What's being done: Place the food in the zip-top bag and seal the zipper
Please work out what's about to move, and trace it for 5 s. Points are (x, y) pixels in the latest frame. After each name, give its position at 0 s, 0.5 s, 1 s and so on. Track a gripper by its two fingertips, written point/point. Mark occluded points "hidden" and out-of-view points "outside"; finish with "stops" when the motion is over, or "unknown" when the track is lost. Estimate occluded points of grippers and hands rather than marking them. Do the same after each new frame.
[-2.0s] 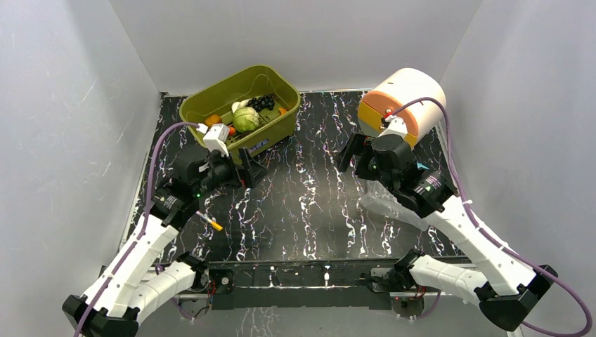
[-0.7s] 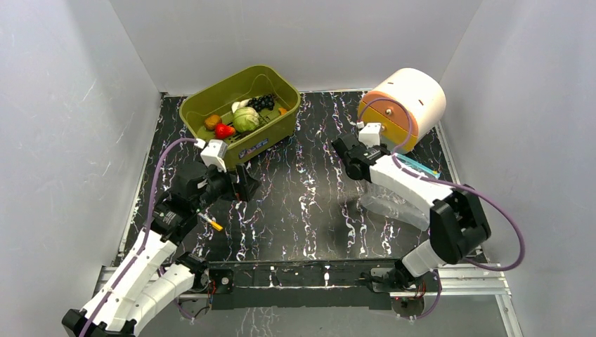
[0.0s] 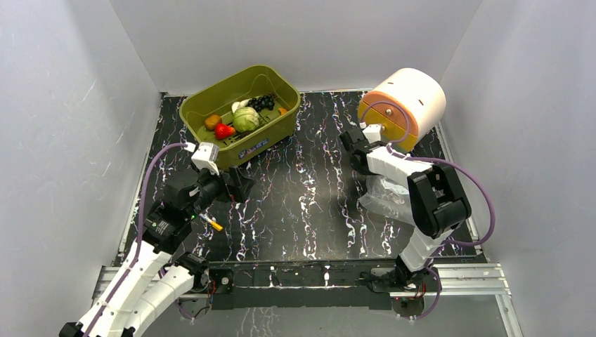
clear zip-top bag with blue zipper: (395, 189) (383, 185) (363, 183) (341, 182) (323, 183) (318, 186) (311, 188) (300, 182) (291, 178) (285, 176) (286, 172)
robot's left gripper: (232, 174)/(256, 180) (230, 174)/(254, 179) (240, 179)/(261, 179) (254, 169)/(272, 165) (268, 171)/(283, 165) (280, 176)/(290, 170) (288, 173)/(288, 173) (280, 171)/(280, 171) (277, 166)/(277, 166) stops
robot's right gripper: (376, 170)/(379, 170) (366, 165)/(366, 165) (338, 165)/(338, 165) (322, 180)/(322, 180) (318, 190)/(318, 190) (311, 196)/(311, 196) (311, 194)/(313, 190) (302, 177)/(311, 171) (308, 167)/(320, 168) (302, 171)/(313, 174) (304, 167)/(314, 169)

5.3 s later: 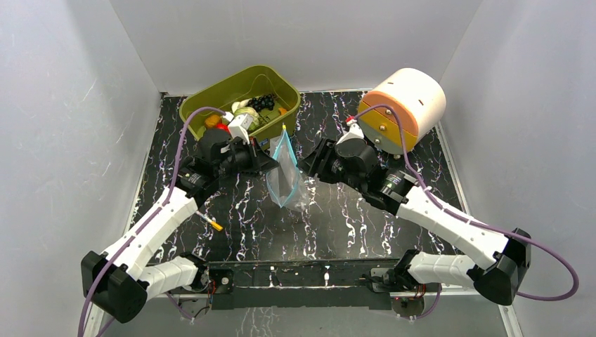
clear zip-top bag with blue zipper: (286, 170) (297, 173) (313, 174) (329, 174) stops
robot's left gripper: (279, 163)/(279, 163) (280, 168)/(280, 168) (273, 167)/(273, 167) (269, 163)/(282, 165) (250, 128)/(276, 132) (227, 117)/(252, 115) (233, 113)/(254, 113) (237, 115)/(254, 115) (245, 113)/(251, 113) (241, 107)/(248, 107) (234, 101)/(242, 100)
robot's right gripper: (299, 164)/(309, 167) (294, 169)/(304, 171) (329, 169)/(329, 169) (331, 166)/(331, 166) (337, 171)/(337, 171) stops

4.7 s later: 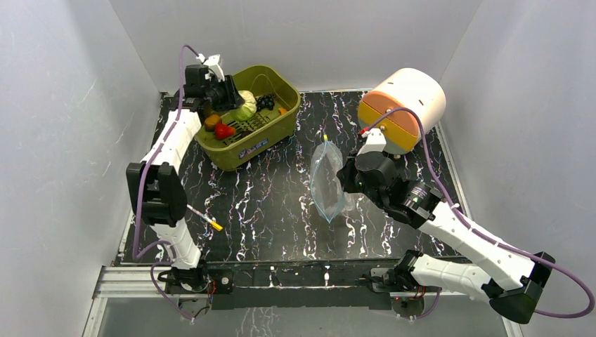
clear zip-top bag with blue zipper: (332, 181) (328, 178) (316, 175) (310, 175) (306, 177) (302, 178) (308, 181) (319, 189) (309, 190) (305, 188) (306, 183)
green cabbage: (243, 105) (246, 112) (262, 137) (270, 151) (277, 164) (283, 176) (302, 184) (331, 198) (318, 199) (314, 199) (313, 194)
robot's left gripper: (236, 101)/(244, 101) (237, 109)/(245, 107) (252, 134)/(257, 132) (277, 153)/(279, 152) (282, 164)/(285, 163) (275, 172)/(281, 171) (268, 169)/(282, 170) (270, 169)/(283, 171) (279, 189)/(286, 190) (284, 186)/(285, 186) (289, 170)/(289, 170)
robot's right gripper: (339, 173)/(339, 173) (334, 172)/(334, 172) (324, 167)/(324, 167) (312, 163)/(312, 163) (308, 163)/(308, 163) (301, 166)/(301, 166) (309, 171)/(309, 171) (316, 169)/(316, 169) (317, 163)/(317, 163) (317, 163)/(317, 163) (322, 171)/(322, 171)

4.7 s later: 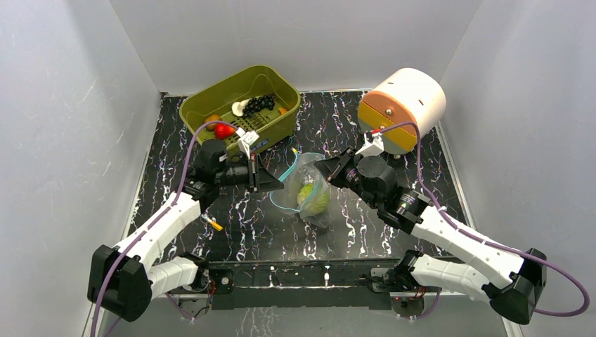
clear zip-top bag with blue zipper: (304, 187) (307, 180) (313, 182) (321, 189) (321, 189) (320, 188) (316, 184) stops
green cabbage: (313, 198) (312, 192) (322, 194) (335, 201) (334, 201) (334, 201) (328, 196) (315, 185) (323, 190) stops
robot's left gripper: (284, 186)/(285, 186) (290, 167)/(290, 167) (283, 154)/(293, 156) (258, 124)/(282, 127) (229, 114)/(252, 112) (233, 116)/(256, 117) (237, 109)/(256, 112) (250, 103)/(264, 106) (246, 101)/(260, 104) (242, 99)/(252, 102) (239, 99)/(247, 102)
robot's right gripper: (317, 163)/(317, 163) (324, 172)/(324, 172) (329, 168)/(329, 168) (334, 169)/(334, 169) (331, 170)/(331, 170) (330, 165)/(330, 165) (324, 160)/(324, 160) stops

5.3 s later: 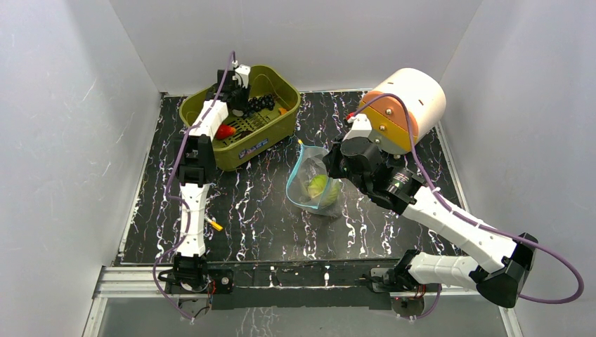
clear zip-top bag with blue zipper: (314, 181) (314, 181) (315, 181) (315, 182) (313, 182) (311, 181) (309, 180) (304, 180) (302, 180) (298, 186) (300, 187)
green cabbage: (323, 190) (323, 190) (322, 189) (321, 189) (321, 190) (320, 191) (321, 190) (317, 189) (317, 192) (312, 198) (312, 198)
white mushroom: (240, 109) (240, 110) (242, 106) (238, 102) (247, 114) (258, 129) (282, 156) (294, 165) (295, 177) (297, 196) (298, 200)
robot's left gripper: (242, 102)/(248, 104) (246, 106)/(246, 106) (243, 102)/(243, 102) (238, 97)/(238, 97) (246, 109)/(246, 109) (258, 131)/(258, 131) (286, 159)/(286, 159) (294, 166)/(294, 166) (296, 174)/(296, 174) (291, 169)/(300, 170) (278, 162)/(291, 166)
robot's right gripper: (325, 158)/(325, 158) (324, 158)/(324, 158) (326, 161)/(326, 161) (326, 162)/(326, 162) (321, 160)/(321, 160) (317, 159)/(317, 159) (317, 155)/(317, 155) (314, 156)/(314, 156) (311, 158)/(311, 158) (312, 162)/(312, 162) (315, 164)/(315, 164)

